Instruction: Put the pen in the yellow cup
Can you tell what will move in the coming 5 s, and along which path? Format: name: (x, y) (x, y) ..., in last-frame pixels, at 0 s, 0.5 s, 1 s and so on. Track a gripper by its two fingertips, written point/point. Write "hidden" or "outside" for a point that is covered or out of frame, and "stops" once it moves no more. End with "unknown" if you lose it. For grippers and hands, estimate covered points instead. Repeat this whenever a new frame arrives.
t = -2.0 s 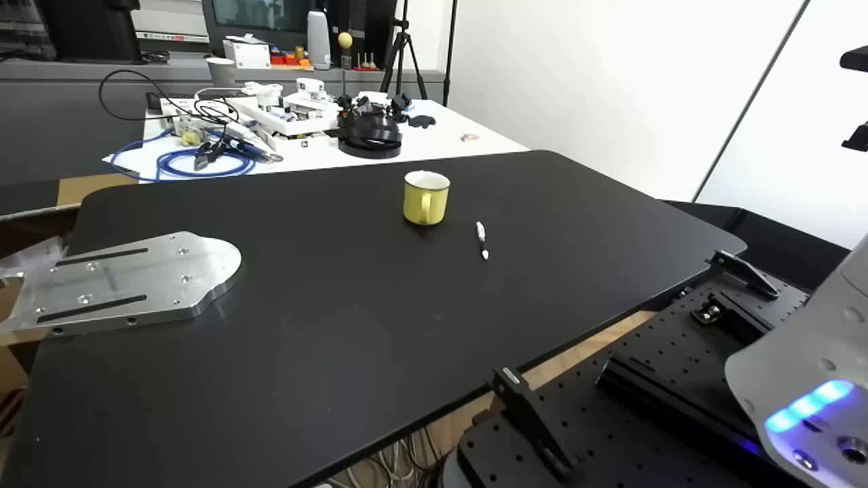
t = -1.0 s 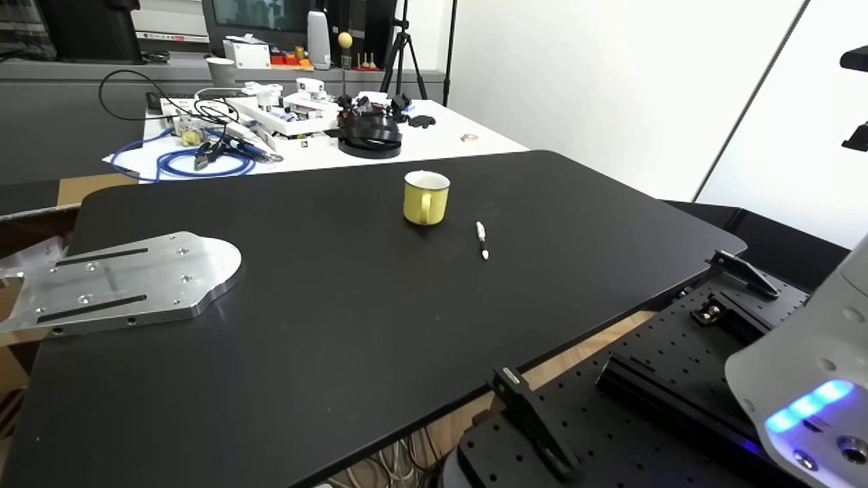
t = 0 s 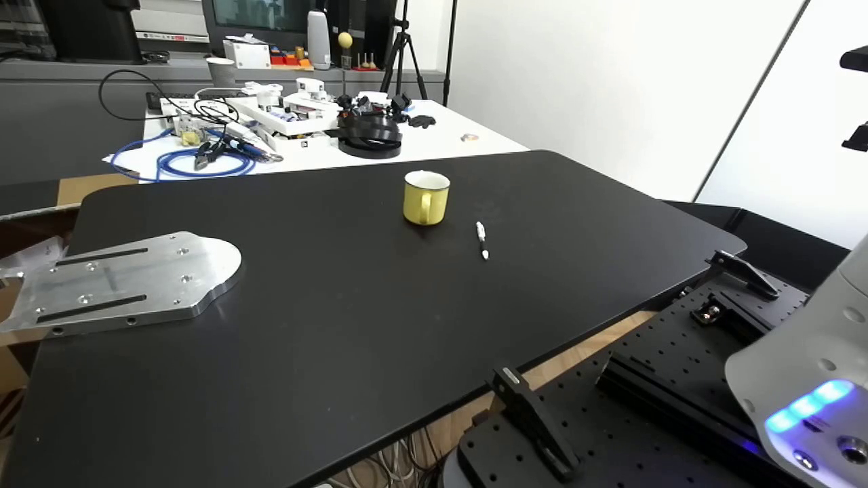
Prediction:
gripper: outside outside outside outside (534, 80)/(484, 68) (532, 159)/(485, 150) (525, 205)/(479, 199) (510, 229)/(466, 222) (506, 242)/(463, 235) (503, 251)/(467, 245) (491, 246)/(477, 244)

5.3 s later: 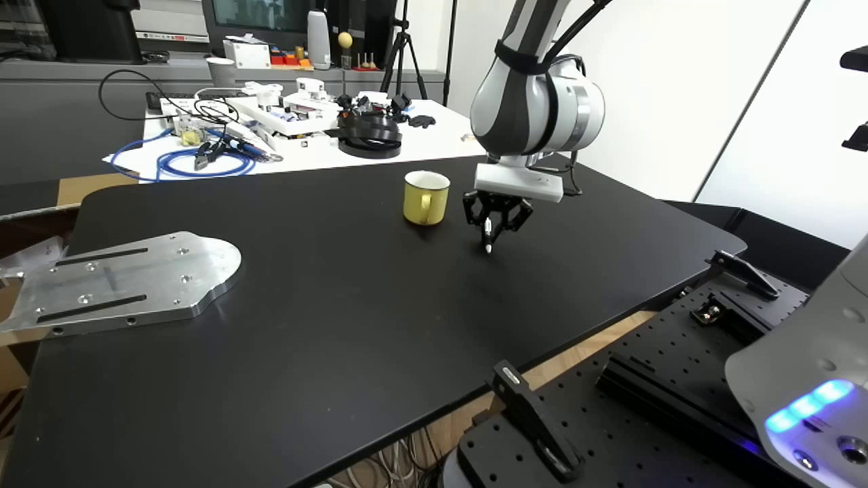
black and white pen: (488, 236) (495, 197) (495, 163) (489, 134) (466, 135) (443, 137) (429, 134) (418, 130) stops
gripper: (491, 240)/(483, 238) (500, 207)/(491, 205) (504, 162)/(495, 161) (494, 136)/(486, 135) (473, 117)/(463, 116) (442, 134)/(434, 132) (419, 127)/(412, 124) (411, 120)/(404, 117) stops

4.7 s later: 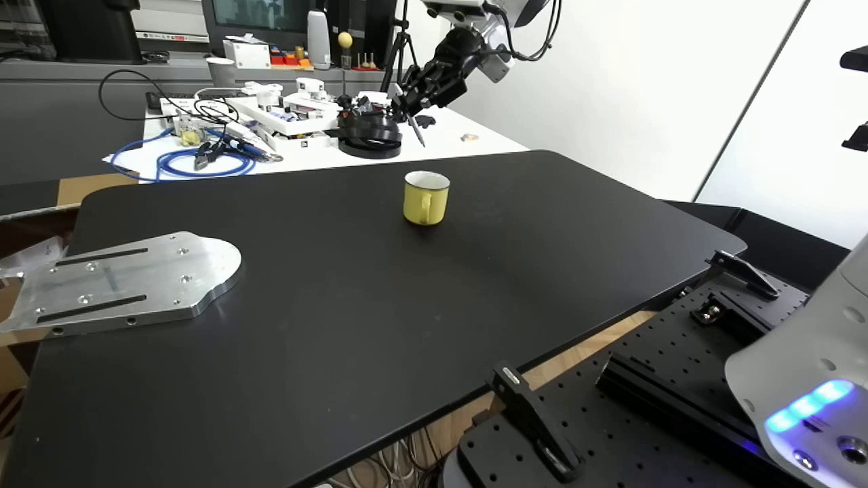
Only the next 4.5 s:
black and white pen: (415, 127) (415, 129) (415, 134) (415, 147) (418, 164) (417, 179) (423, 190) stops
gripper: (409, 116)/(403, 113) (409, 116)/(403, 114) (409, 124)/(403, 121) (411, 140)/(404, 137) (413, 155)/(406, 152) (409, 167)/(403, 164) (411, 157)/(394, 147) (415, 138)/(387, 122) (416, 135)/(385, 121) unknown

